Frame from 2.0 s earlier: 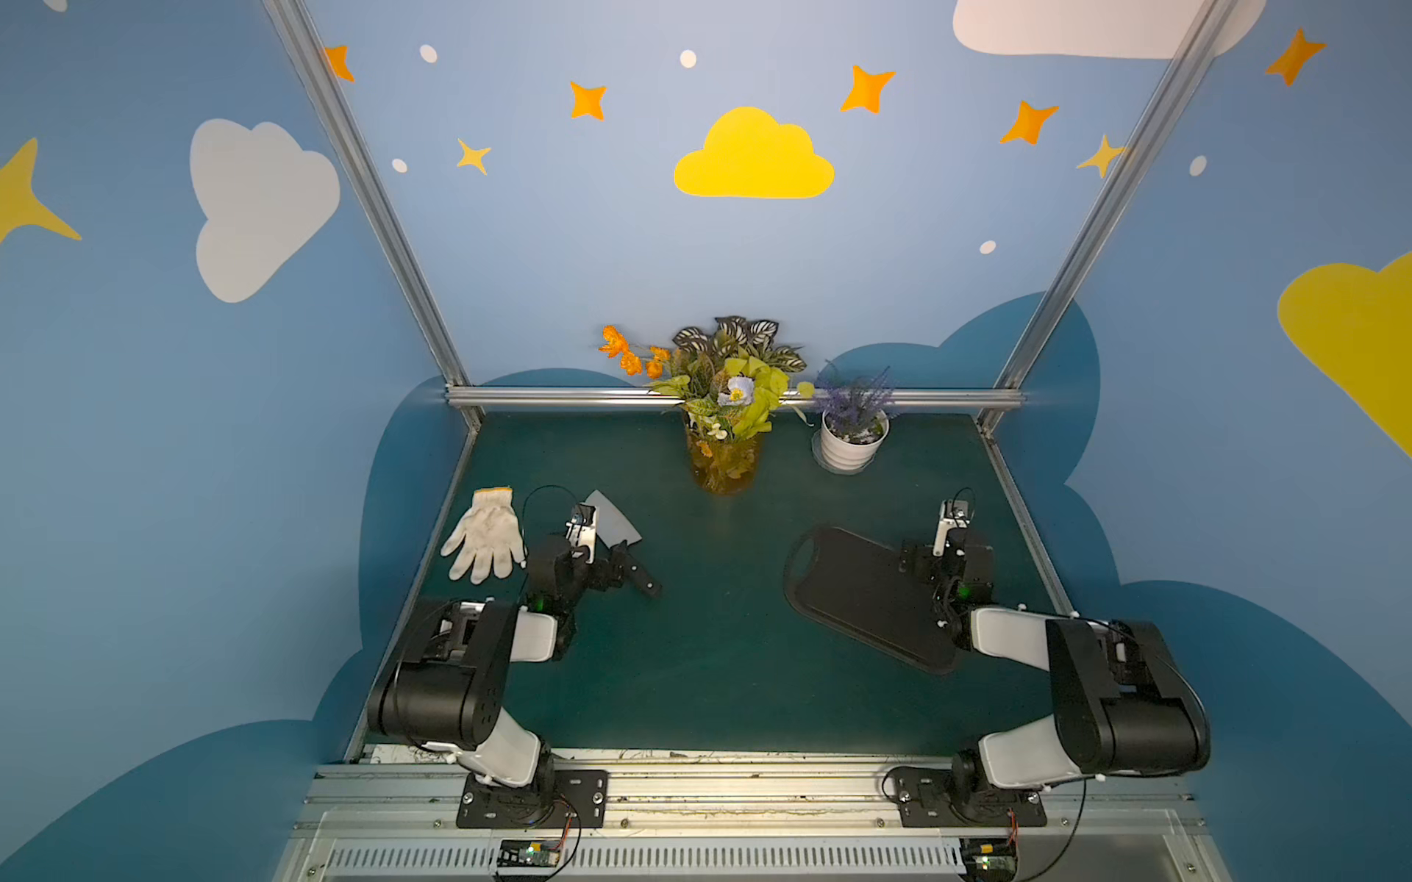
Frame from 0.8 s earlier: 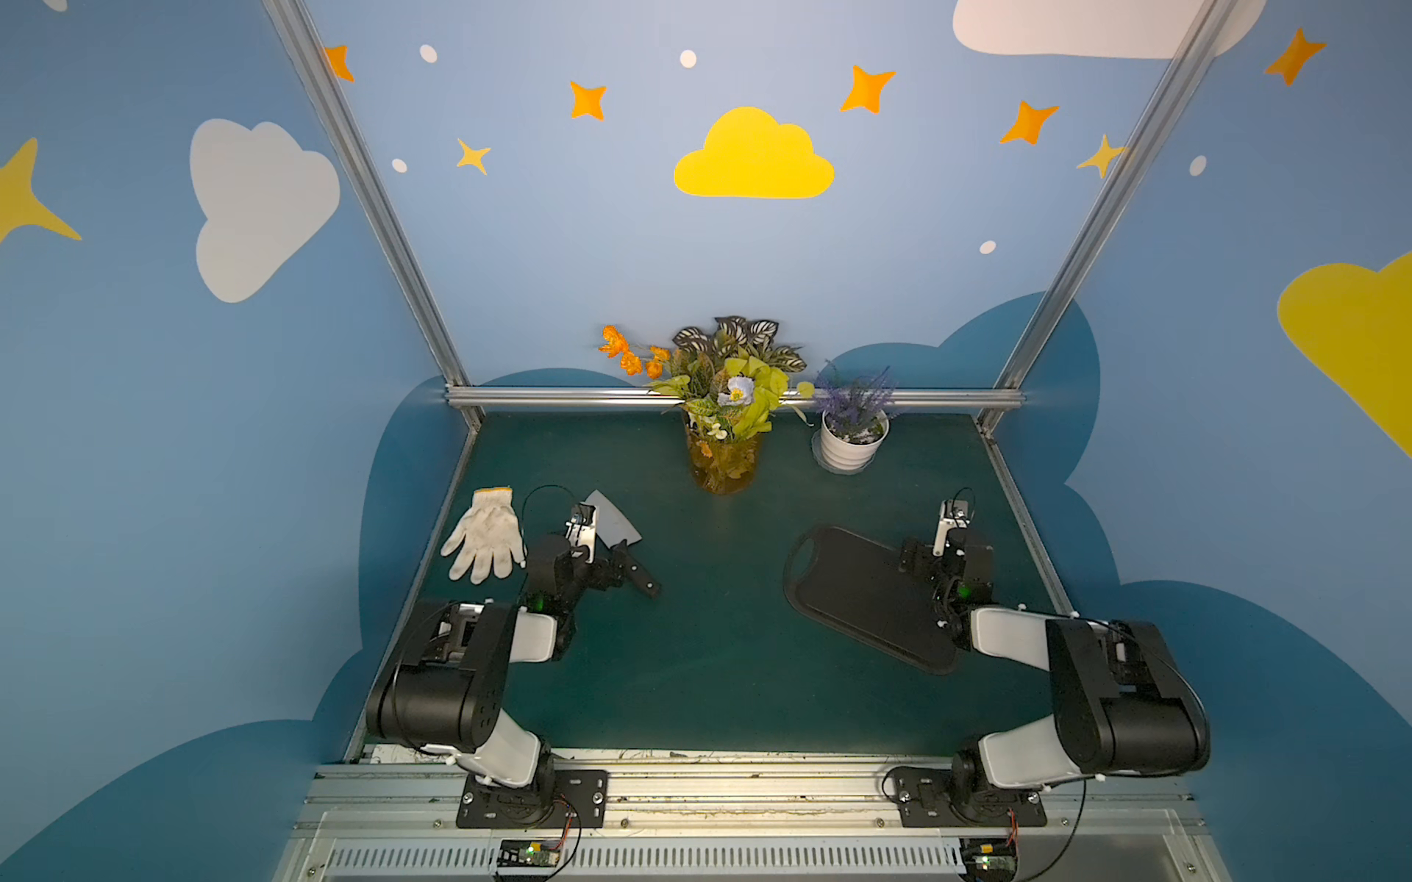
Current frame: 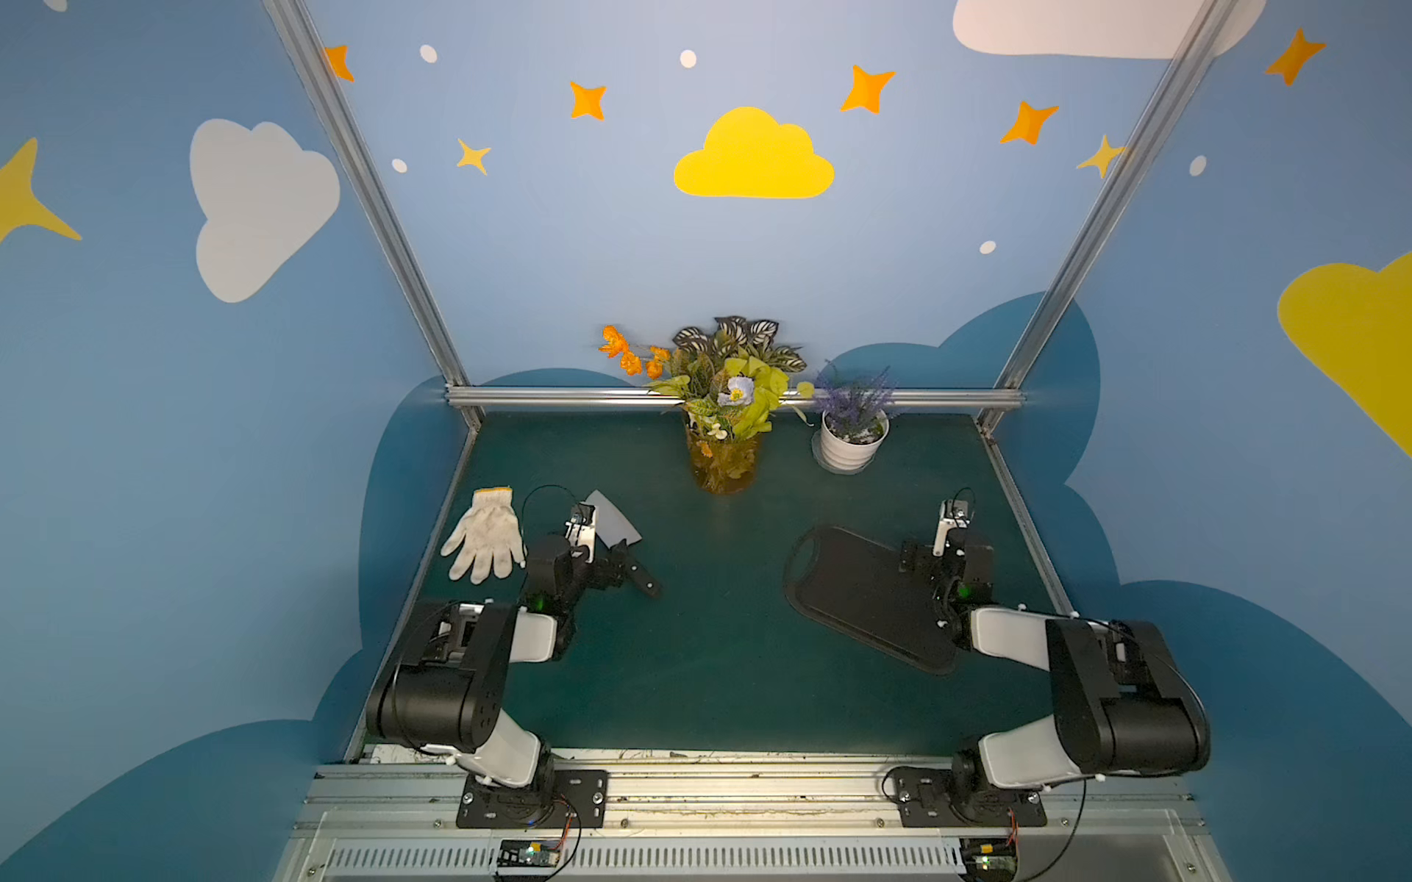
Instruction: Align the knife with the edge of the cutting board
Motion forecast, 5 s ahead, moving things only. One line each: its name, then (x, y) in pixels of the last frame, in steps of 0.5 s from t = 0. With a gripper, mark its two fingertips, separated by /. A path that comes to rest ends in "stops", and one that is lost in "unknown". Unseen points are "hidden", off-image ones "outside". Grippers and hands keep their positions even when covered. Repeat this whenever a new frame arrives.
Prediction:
black cutting board: (876, 595) (876, 595) (876, 595) (876, 595) (876, 595) (876, 595) (876, 595) (868, 593) (836, 593) (814, 594) (806, 595)
left gripper: (576, 512)/(593, 512) (580, 509)/(598, 509) (569, 459)/(591, 459) (639, 453)/(663, 457) (749, 480)/(774, 491) (793, 535)/(813, 546) (785, 549)/(805, 558) (779, 551)/(797, 560) (743, 567)/(761, 576) (713, 580)/(732, 587) (693, 588)/(713, 595)
right gripper: (944, 505)/(964, 505) (944, 505)/(964, 505) (971, 478)/(993, 478) (1000, 541)/(1026, 541) (998, 579)/(1023, 582) (983, 603)/(1003, 610) (976, 613)/(994, 620) (971, 615)/(989, 622) (961, 621)/(978, 630) (941, 625)/(957, 634) (925, 622)/(940, 630)

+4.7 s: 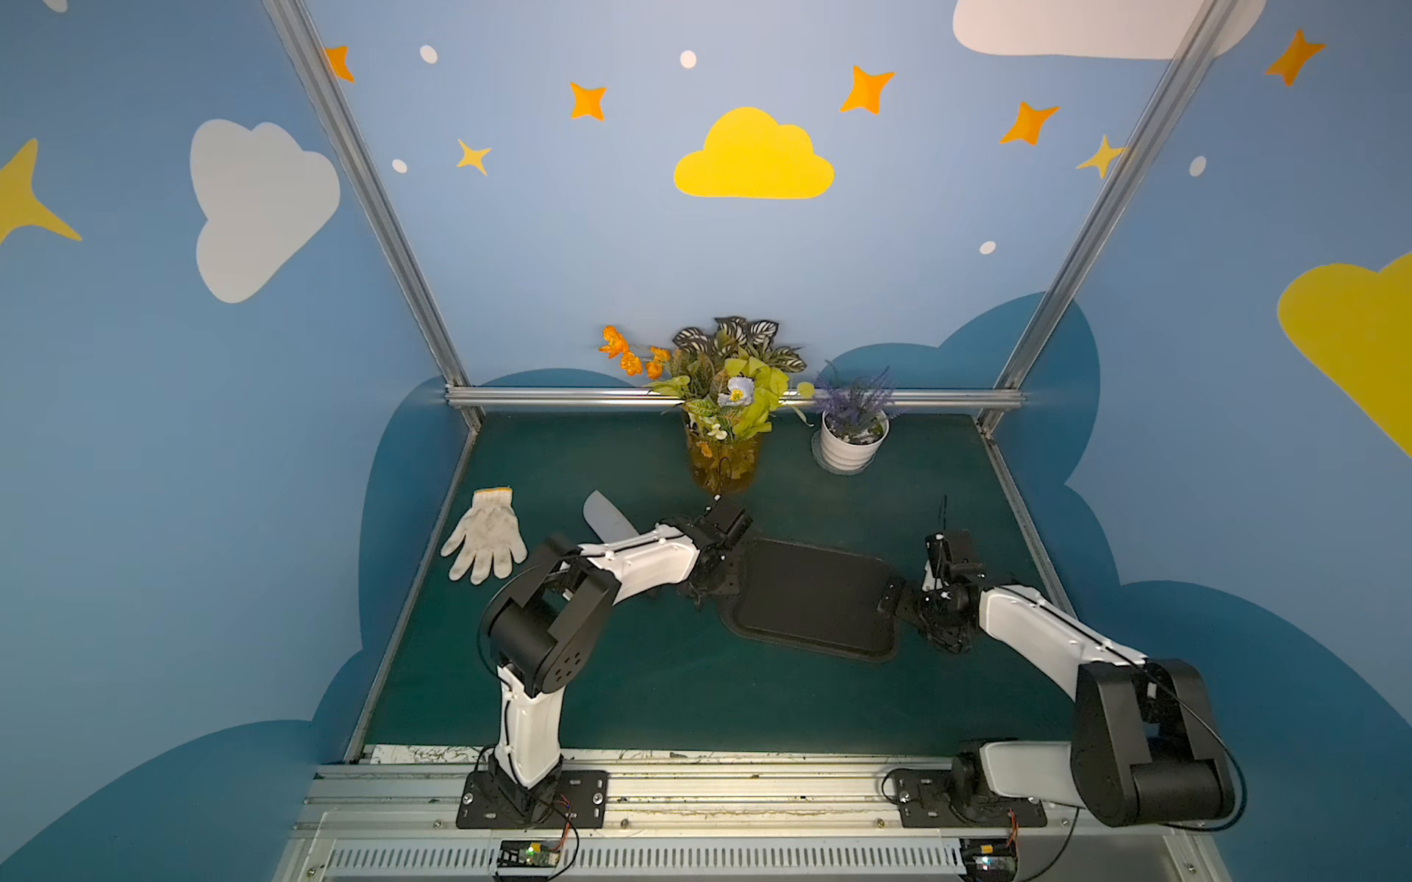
black cutting board: (808, 595) (805, 595) (803, 595) (798, 594) (773, 590) (744, 587) (733, 590) stops
left gripper: (702, 584)/(721, 591) (686, 591)/(705, 598) (670, 598)/(690, 604) (661, 600)/(680, 605) (642, 601)/(661, 605) (628, 601)/(648, 605) (621, 601)/(641, 605) (612, 606)/(633, 610) (602, 606)/(629, 609) (587, 586)/(630, 581) (576, 579)/(631, 568)
right gripper: (929, 626)/(944, 635) (921, 618)/(936, 626) (913, 610)/(928, 617) (895, 598)/(911, 605) (861, 580)/(877, 587) (832, 567)/(847, 573) (823, 575)/(839, 581) (822, 590)/(837, 596) stops

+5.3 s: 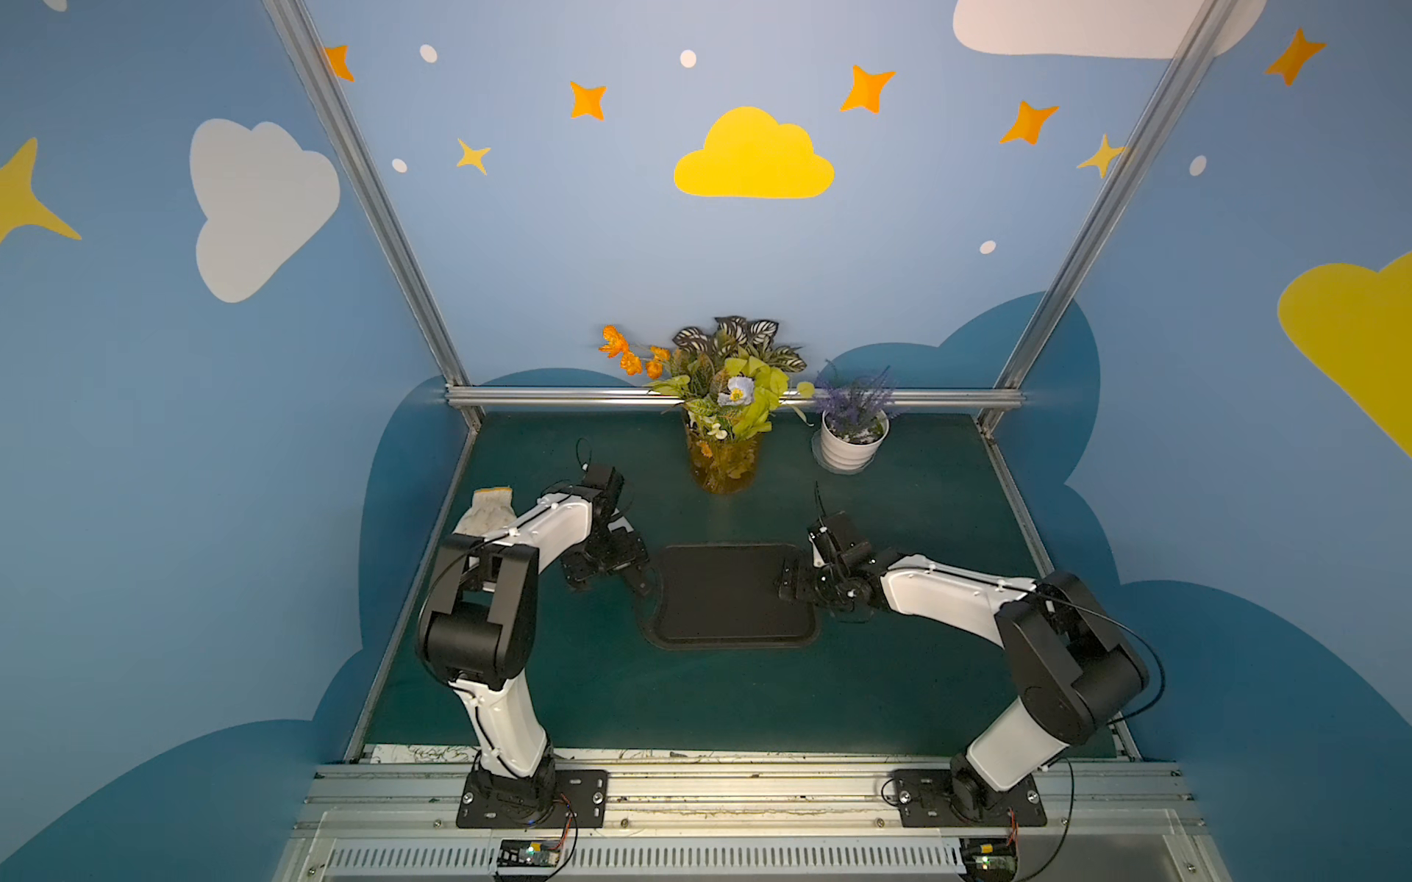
knife with black handle: (618, 536) (618, 536) (618, 536) (618, 536) (618, 536) (616, 536) (615, 536) (615, 536) (616, 536) (629, 509) (669, 549)
left gripper: (574, 580)/(631, 567) (574, 575)/(633, 562) (581, 566)/(638, 553) (587, 561)/(642, 547) (596, 567)/(641, 556) (606, 565)/(632, 560) (611, 563)/(629, 560) (611, 562)/(629, 560) (609, 562)/(627, 562) (618, 536)/(635, 536) (653, 578)/(671, 580)
right gripper: (821, 598)/(836, 604) (816, 604)/(832, 611) (823, 609)/(838, 616) (849, 620)/(864, 627) (867, 624)/(883, 631) (869, 624)/(885, 631) (871, 624)/(887, 631) (878, 624)/(894, 631) (887, 626)/(902, 633) (891, 631)/(907, 637) (896, 633)/(911, 642)

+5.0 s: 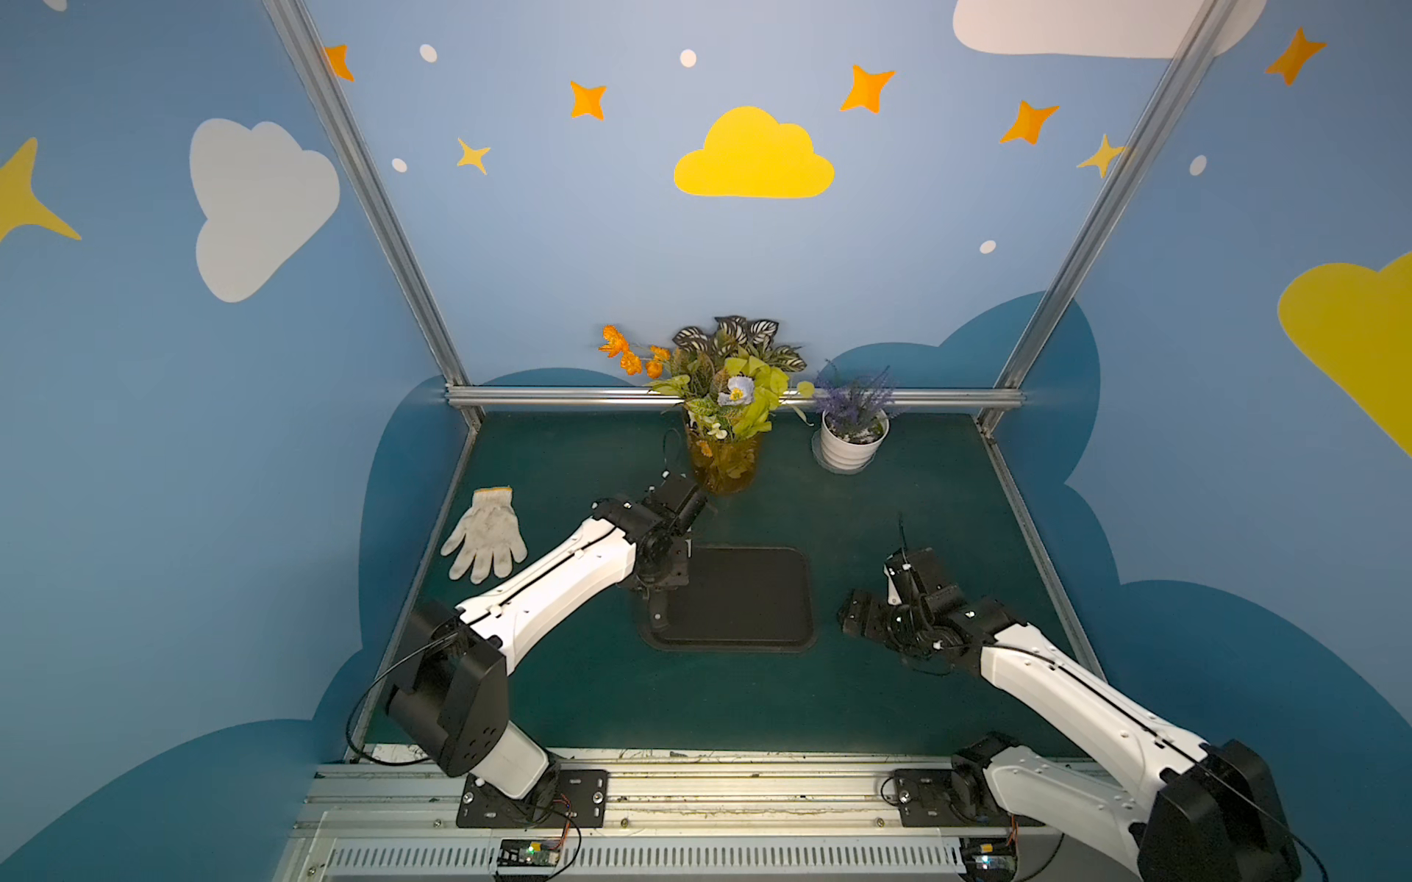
knife with black handle: (668, 549) (720, 589) (765, 616) (787, 627) stops
left gripper: (653, 578)/(671, 580) (705, 619)/(722, 621) (749, 649)/(767, 651) (771, 662)/(789, 662) (777, 665)/(794, 665) (775, 668)/(796, 668) (767, 665)/(807, 665) (763, 648)/(816, 648) (668, 578)/(715, 586) (596, 556)/(640, 564) (555, 542)/(599, 551)
right gripper: (896, 633)/(911, 642) (899, 632)/(913, 646) (905, 630)/(915, 656) (914, 634)/(921, 667) (922, 639)/(926, 675) (920, 639)/(924, 675) (919, 639)/(923, 675) (911, 639)/(915, 675) (851, 626)/(865, 661) (777, 626)/(819, 648) (763, 655)/(810, 665)

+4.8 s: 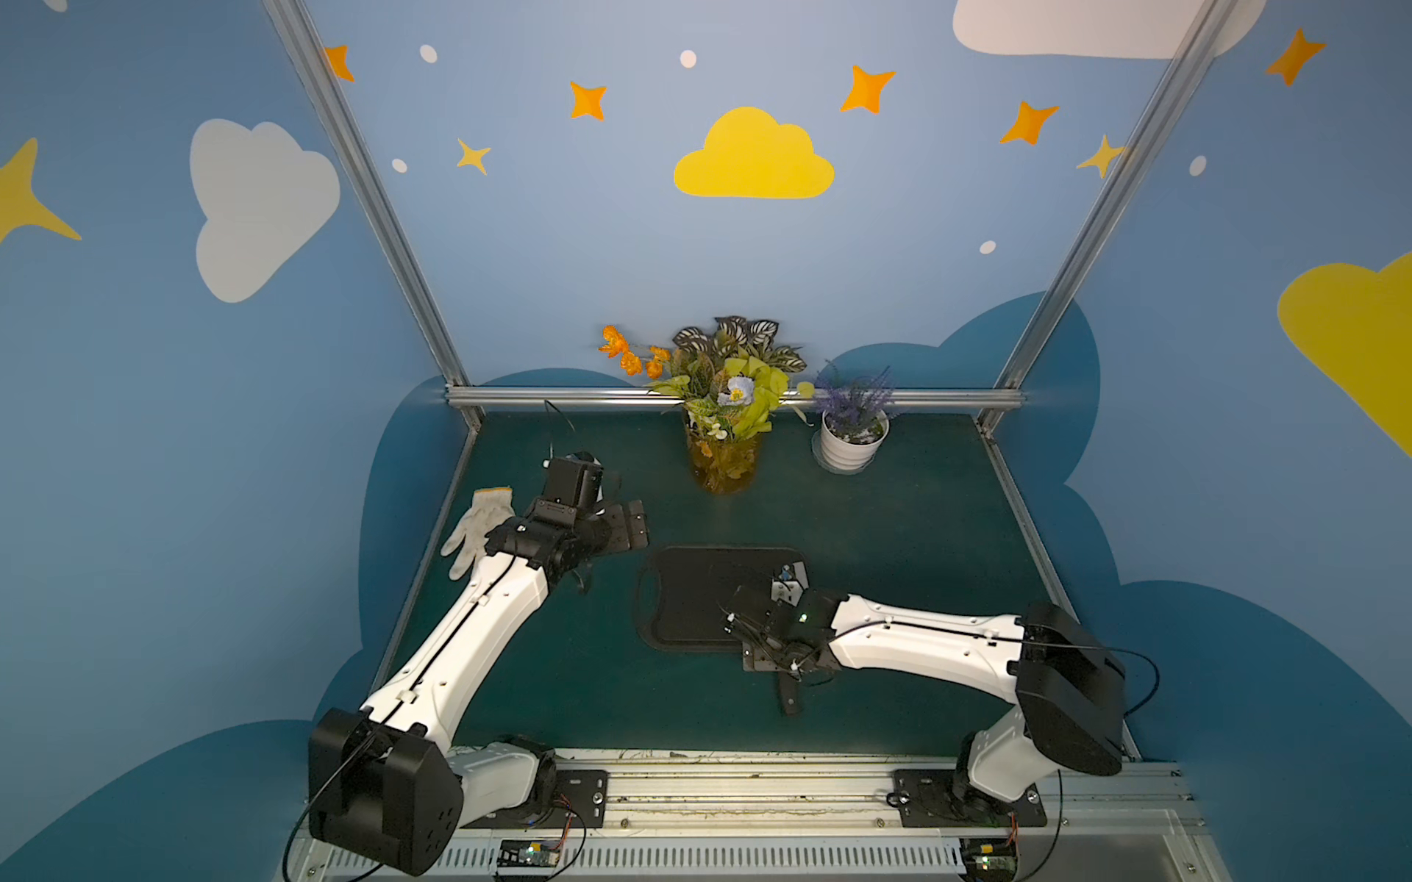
right gripper: (763, 648)/(810, 659) (763, 665)/(810, 673) (768, 672)/(804, 677) (774, 675)/(797, 677) (778, 672)/(799, 673) stops

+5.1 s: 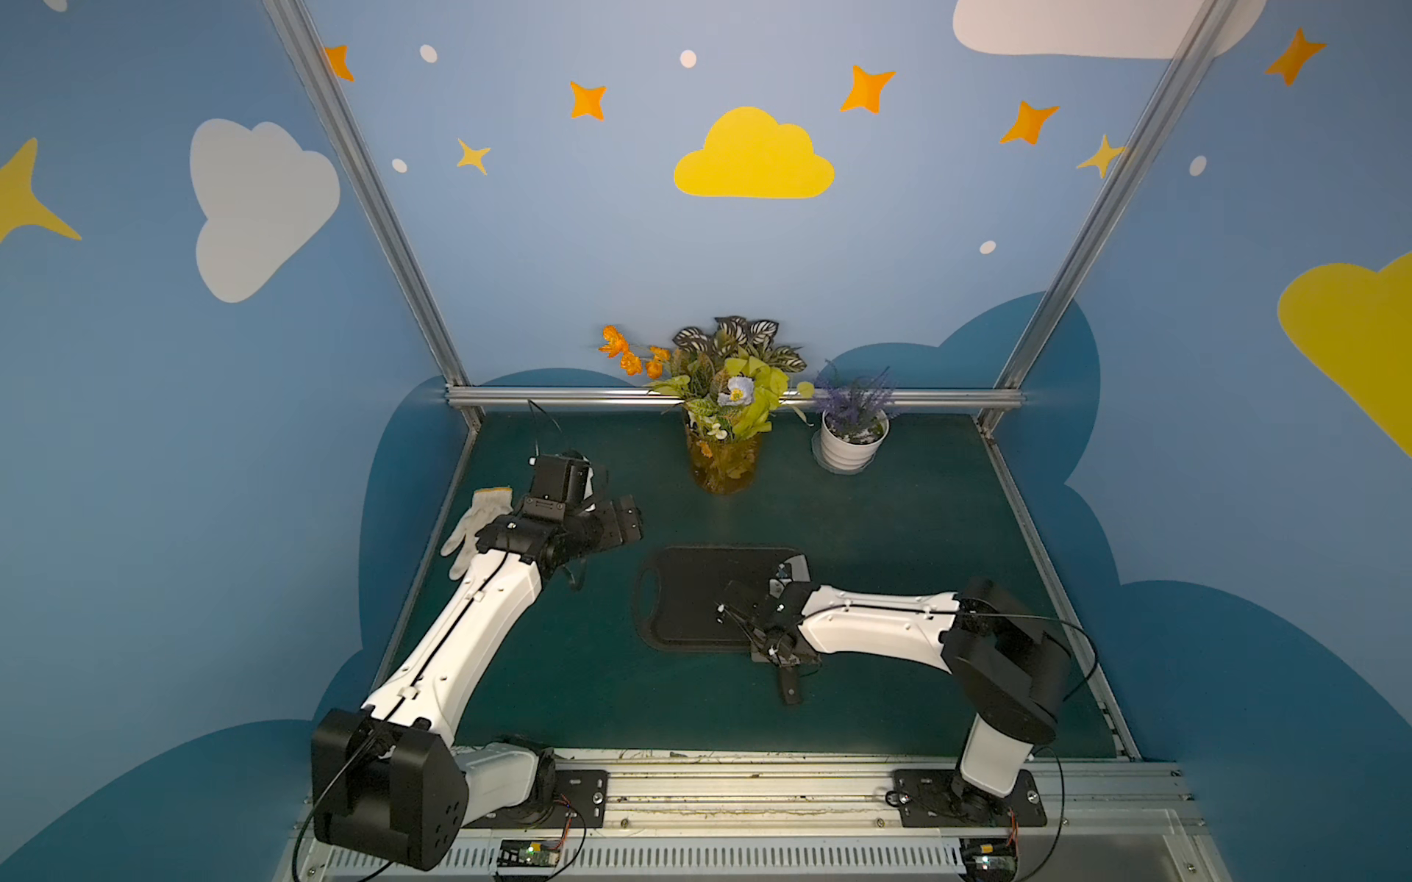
left gripper: (552, 540)/(596, 549) (552, 540)/(596, 549) (552, 540)/(596, 549) (555, 540)/(599, 549) (568, 540)/(612, 549) (588, 527)/(632, 536) (598, 493)/(634, 498) (565, 473)/(594, 474) (528, 479)/(554, 479) (518, 500)/(540, 500) (526, 506)/(545, 506)
right gripper: (774, 661)/(803, 661) (766, 657)/(812, 659) (770, 648)/(819, 653) (776, 639)/(825, 645) (787, 626)/(833, 634) (830, 598)/(868, 607) (919, 534)/(951, 536) (971, 503)/(1000, 503) (983, 491)/(1010, 491) (978, 489)/(1002, 489) (970, 494)/(993, 494)

